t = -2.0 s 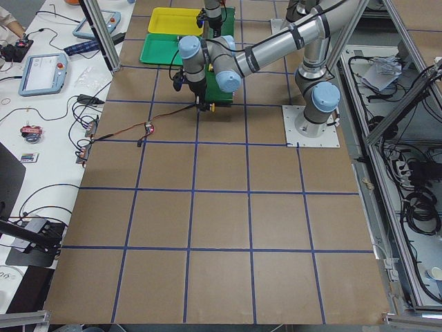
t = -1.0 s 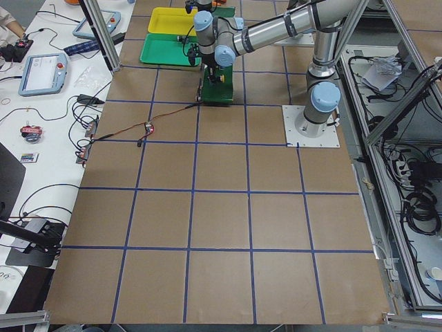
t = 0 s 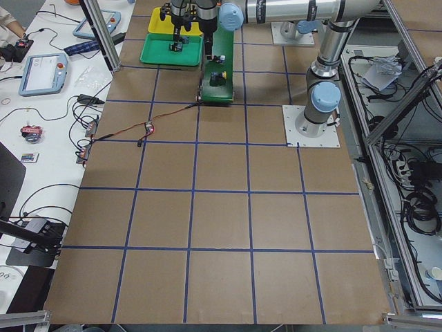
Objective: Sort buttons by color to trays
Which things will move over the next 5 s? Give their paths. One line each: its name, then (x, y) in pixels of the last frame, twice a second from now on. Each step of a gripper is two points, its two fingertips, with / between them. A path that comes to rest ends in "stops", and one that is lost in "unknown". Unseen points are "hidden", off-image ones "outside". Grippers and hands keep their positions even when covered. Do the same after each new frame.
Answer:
yellow-capped push button: (218, 76) (218, 73) (218, 70) (219, 68) (219, 66) (219, 63) (219, 61) (219, 58) (220, 56) (220, 54) (220, 52)
yellow-capped push button: (218, 59) (218, 56) (218, 53) (218, 51) (218, 49) (218, 47) (218, 45) (218, 43) (218, 41) hidden hidden
robot's left gripper: (209, 61)/(209, 48) (208, 59)/(208, 45) (200, 61)/(201, 47) (199, 63)/(200, 50) (201, 62)/(202, 49) (201, 61)/(201, 47) stops
robot's right gripper: (176, 46)/(178, 40) (178, 38)/(181, 28) (200, 23)/(202, 13) (215, 23)/(216, 13) (218, 26)/(218, 16) (217, 32)/(218, 22) (216, 42)/(217, 33) (216, 48)/(217, 39) (217, 46)/(218, 42) (208, 30)/(209, 26) (192, 13)/(192, 9)

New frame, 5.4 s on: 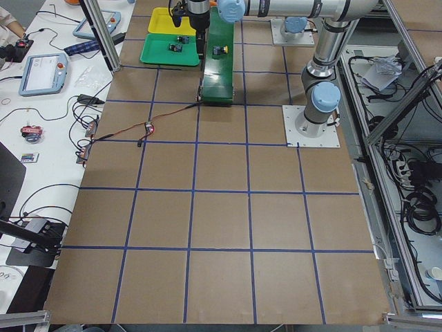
yellow-capped push button: (220, 50) (220, 48) (220, 46) (221, 43) (221, 41) (221, 39) (221, 37) (221, 35) hidden hidden hidden
robot's right gripper: (186, 13)/(186, 9) (186, 12)/(186, 7) (189, 8)/outside outside (213, 16)/(213, 7) (218, 29)/(217, 21) (220, 34)/(220, 27) (217, 39)/(217, 31) (217, 37)/(217, 34) (208, 26)/(209, 23) (186, 18)/(187, 14)

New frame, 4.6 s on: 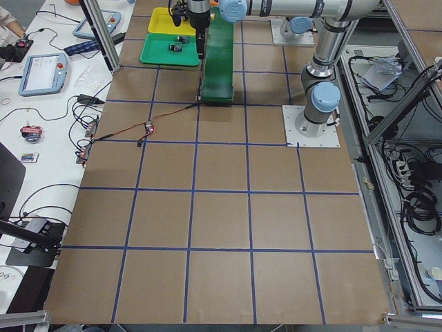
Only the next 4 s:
robot's right gripper: (204, 21)/(204, 18) (184, 19)/(185, 16) (182, 20)/(183, 17) (182, 18)/(183, 9) (198, 0)/outside outside outside outside outside

